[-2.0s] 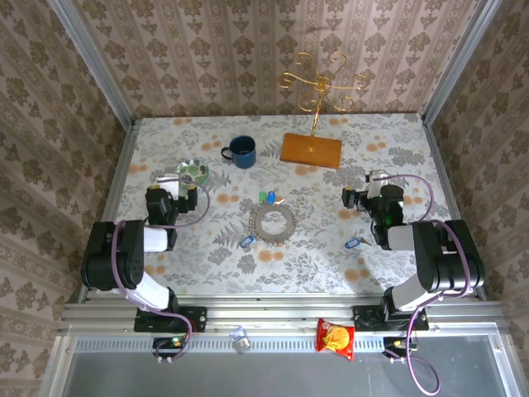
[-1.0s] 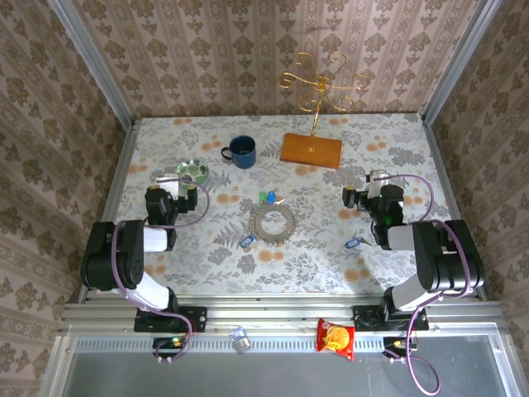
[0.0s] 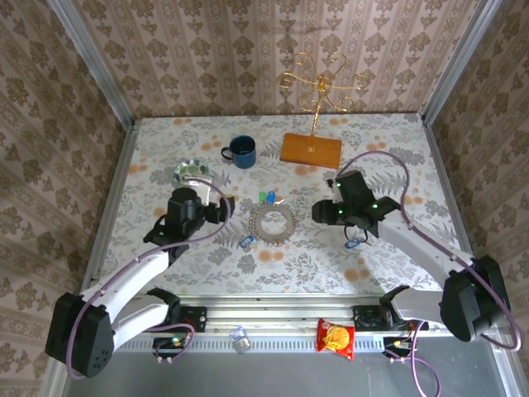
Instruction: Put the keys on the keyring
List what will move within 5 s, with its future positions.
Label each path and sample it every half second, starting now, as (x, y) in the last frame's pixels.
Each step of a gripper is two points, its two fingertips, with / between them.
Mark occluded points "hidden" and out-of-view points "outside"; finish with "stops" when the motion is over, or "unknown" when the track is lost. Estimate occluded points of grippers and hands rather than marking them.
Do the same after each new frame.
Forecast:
robot's left gripper: (205, 192)/(229, 196) (212, 224)/(233, 220) (209, 228)/(230, 222) (208, 227)/(228, 221) (208, 228)/(228, 222) (208, 228)/(228, 222) (208, 226)/(228, 222) (220, 215)/(240, 219) (227, 207)/(246, 213) stops
robot's right gripper: (315, 213)/(327, 214) (285, 236)/(291, 235) (287, 239)/(293, 238) (289, 235)/(294, 234) (290, 239)/(295, 238) (290, 238)/(293, 237) (286, 230)/(286, 230) (288, 237)/(289, 236) (288, 243)/(291, 242) stops

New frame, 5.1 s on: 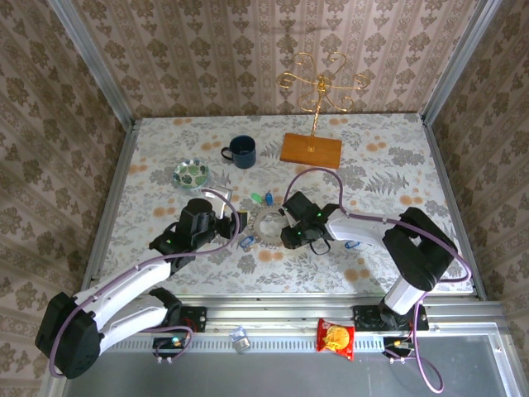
metal keyring disc with tagged keys: (272, 226) (272, 226) (272, 226) (274, 225) (277, 224) (279, 225) (279, 229) (280, 232) stops
robot's left gripper: (226, 206)/(244, 212) (226, 206)/(244, 212) (226, 206)/(244, 212) (226, 206)/(243, 212) (234, 187)/(246, 198) (267, 209)/(269, 219) (276, 219)/(277, 227) (278, 223)/(278, 225) (277, 228)/(277, 228) stops
robot's right gripper: (287, 241)/(293, 238) (285, 241)/(289, 239) (285, 241)/(288, 240) (286, 239)/(286, 239) (284, 220)/(285, 220) (282, 218)/(283, 218) (279, 222)/(279, 221) (277, 223)/(278, 223) (293, 220)/(298, 208) (294, 229)/(297, 220) (289, 227)/(291, 218)

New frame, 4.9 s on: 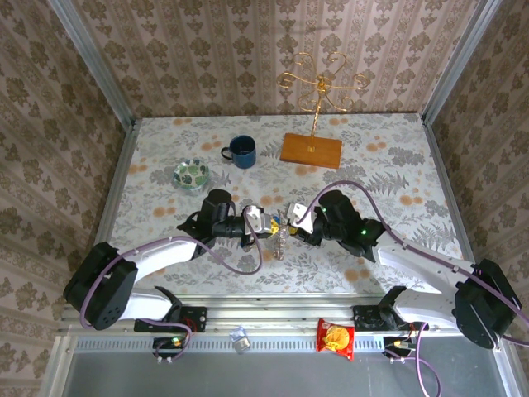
robot's right gripper: (290, 229)/(292, 220) (285, 223)/(288, 214) (284, 214)/(288, 203) (289, 237)/(292, 220) (284, 245)/(286, 228) (281, 261)/(281, 244) (287, 237)/(289, 227) (283, 234)/(285, 227) (281, 230)/(281, 229) stops

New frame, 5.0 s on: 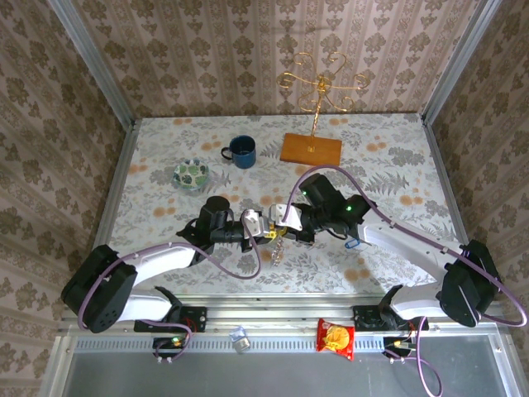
robot's right gripper: (280, 233)/(280, 232) (280, 233)/(280, 232) (286, 237)/(287, 227) (284, 232)/(284, 224) (291, 237)/(292, 226) (284, 231)/(285, 223) (280, 227)/(280, 226) (280, 228)/(280, 228) (279, 230)/(279, 229) (294, 225)/(302, 211) (338, 237)/(354, 239)

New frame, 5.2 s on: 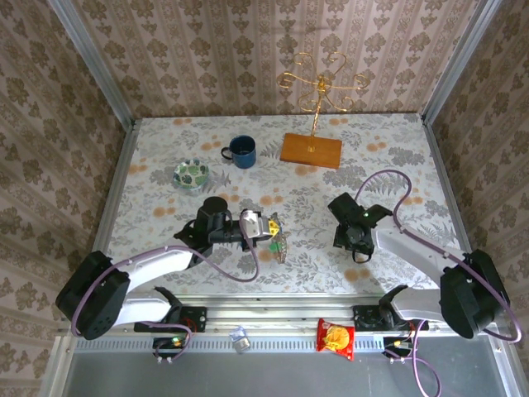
metal keyring disc with tagged keys: (280, 237) (281, 237) (282, 237) (282, 237) (282, 237) (284, 238) (287, 238) (289, 238) stops
key with blue tag: hidden hidden (356, 242) (356, 242) (356, 242) (342, 233) (328, 223) (315, 218) (302, 227) (294, 232) (293, 231)
robot's right gripper: (343, 242)/(361, 246) (354, 235)/(367, 241) (356, 236)/(363, 239) (358, 236)/(364, 239) (360, 237)/(363, 239) (361, 238)/(362, 239) (350, 223)/(351, 223) (313, 215)/(313, 215) (297, 226)/(297, 226) (291, 232)/(291, 232) (291, 229)/(291, 228)

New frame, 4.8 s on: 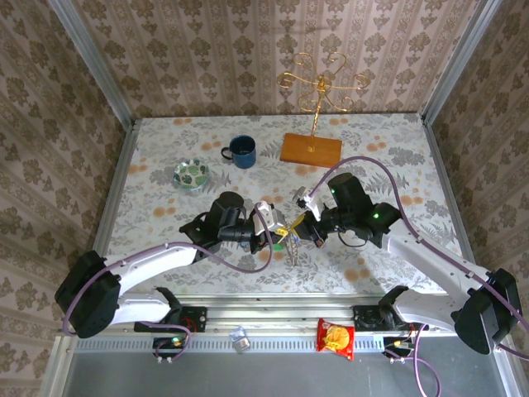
key with blue tag: (293, 231) (293, 231) (295, 232) (296, 233) (297, 234) hidden hidden (294, 244) hidden hidden hidden
robot's right gripper: (291, 230)/(291, 229) (292, 228)/(292, 227) (294, 229)/(295, 227) (298, 240)/(301, 227) (295, 238)/(296, 232) (294, 238)/(294, 237) (296, 238)/(296, 238) (297, 245)/(298, 237) (296, 239)/(297, 233) (296, 240)/(296, 239) (295, 240)/(295, 238)

